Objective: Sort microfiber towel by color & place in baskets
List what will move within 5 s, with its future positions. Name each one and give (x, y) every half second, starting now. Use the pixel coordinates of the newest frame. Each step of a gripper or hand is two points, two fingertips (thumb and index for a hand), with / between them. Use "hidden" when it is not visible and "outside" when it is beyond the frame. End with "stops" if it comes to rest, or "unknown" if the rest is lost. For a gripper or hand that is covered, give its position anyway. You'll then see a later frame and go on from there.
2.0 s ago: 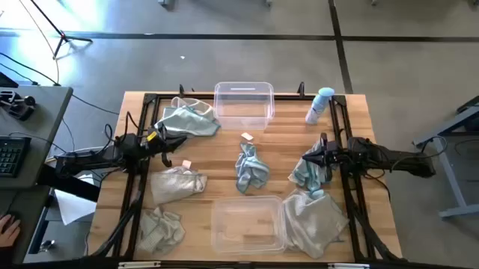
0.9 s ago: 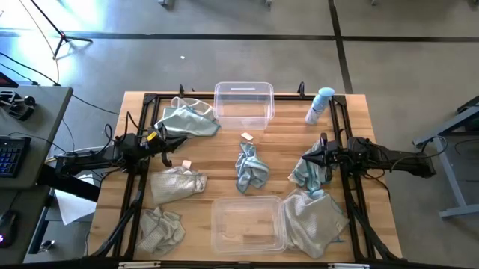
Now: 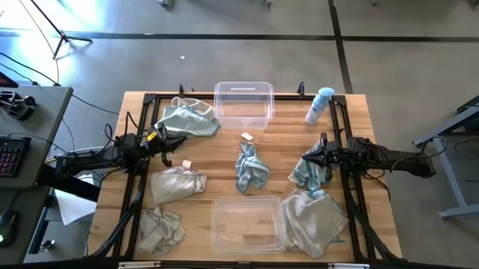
robot's left gripper: (187, 137)/(187, 137) (187, 137)/(187, 137) (186, 135)/(186, 135) (191, 144)/(191, 144) (193, 150)/(193, 150) (188, 154)/(188, 154) (186, 171)/(186, 171) (180, 180)/(180, 180) (178, 181)/(180, 185) (181, 181)/(183, 189) (183, 186)/(183, 188)

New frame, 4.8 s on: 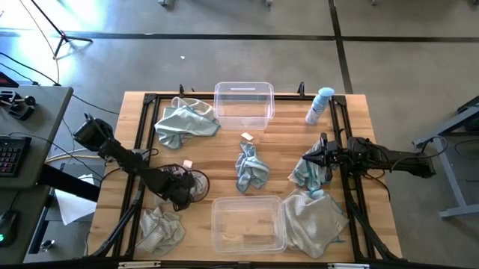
beige waffle towel with tag: (180, 185) (185, 179) (189, 172) (195, 140) (213, 101) (232, 86) (240, 95) (243, 105) (243, 113) stops
human hand on the left: outside outside outside outside outside outside outside (212, 259)/(234, 256) outside outside (457, 211)/(454, 208)
robot's left gripper: (182, 184)/(183, 189) (181, 184)/(181, 184) (183, 169)/(183, 169) (187, 140)/(187, 140) (204, 90)/(204, 90) (230, 81)/(230, 81) (241, 90)/(241, 90) (241, 93)/(242, 97) (233, 93)/(234, 98) (207, 120)/(207, 120) (188, 139)/(188, 139)

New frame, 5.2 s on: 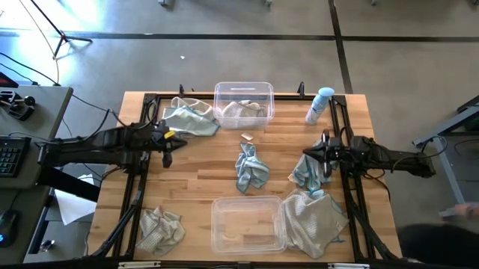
blue towel with teal trim: (311, 170) (311, 170) (311, 170) (311, 170) (311, 170) (310, 169) (309, 166) (304, 162) (286, 155) (265, 177) (257, 197)
human hand on the left: (457, 211)/(454, 208) outside outside (410, 58)/(405, 56) (417, 21)/(413, 19) outside outside outside outside outside outside
robot's right gripper: (303, 151)/(303, 151) (302, 146)/(302, 146) (316, 151)/(316, 151) (322, 159)/(325, 158) (312, 163)/(320, 160) (308, 169)/(315, 166) (309, 163)/(310, 163) (308, 154)/(308, 154) (290, 150)/(290, 150) (268, 177)/(268, 177) (258, 210)/(258, 210)

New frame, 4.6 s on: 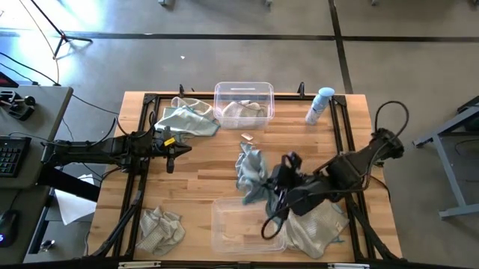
blue towel with teal trim: (260, 183) (256, 201) (252, 218) (250, 225) stops
robot's left gripper: (192, 149)/(192, 149) (192, 149)/(192, 149) (192, 149)/(192, 149) (192, 149)/(192, 149) (191, 149)/(191, 149) (191, 149)/(191, 149) (191, 149)/(191, 149) (191, 149)/(191, 149) (191, 149)/(191, 149) (191, 149)/(191, 149) (189, 138)/(190, 142)
robot's right gripper: (264, 185)/(264, 185) (258, 214)/(258, 214) (250, 224)/(250, 224) (249, 224)/(249, 222) (251, 228)/(251, 222) (253, 221)/(253, 212) (254, 210)/(254, 210) (268, 187)/(268, 187) (284, 184)/(284, 184) (298, 172)/(298, 172) (294, 162)/(294, 162)

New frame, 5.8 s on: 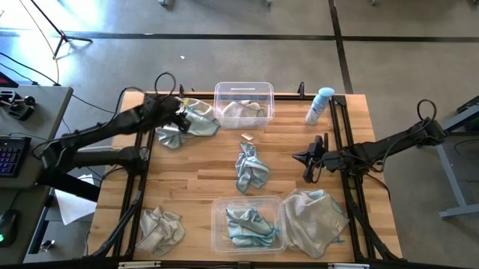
pale blue-green towel: (184, 126) (184, 126) (181, 126) (180, 125) (180, 123) (192, 131) (210, 154) (233, 173) (252, 193) (261, 210) (252, 215)
robot's left gripper: (181, 108)/(187, 113) (177, 115)/(183, 119) (179, 122)/(180, 122) (177, 116)/(177, 116) (175, 112)/(175, 112) (186, 122)/(186, 122) (204, 148)/(204, 148) (229, 170)/(229, 170) (252, 181)/(252, 181) (256, 203)/(256, 203) (249, 207)/(249, 207)

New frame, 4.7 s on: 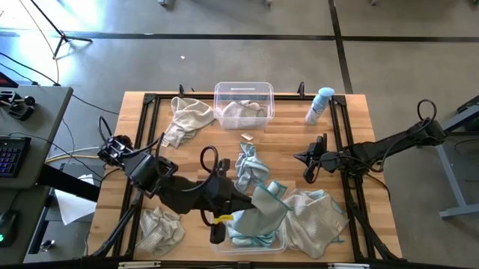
pale blue-green towel: (259, 211) (249, 217) (244, 223) (245, 225) stops
robot's left gripper: (256, 204)/(256, 204) (248, 212)/(248, 212) (254, 220)/(254, 220) (253, 226)/(253, 228) (255, 214)/(255, 222) (244, 198)/(243, 206) (229, 179)/(229, 187) (205, 165)/(206, 172) (196, 165)/(198, 171) stops
robot's right gripper: (294, 156)/(294, 156) (294, 156)/(294, 156) (294, 156)/(294, 156) (295, 156)/(295, 156) (295, 156)/(295, 156) (295, 156)/(295, 156) (295, 156)/(295, 156) (296, 163)/(296, 163) (306, 181)/(306, 181) (314, 200)/(314, 200) (310, 211)/(310, 203)

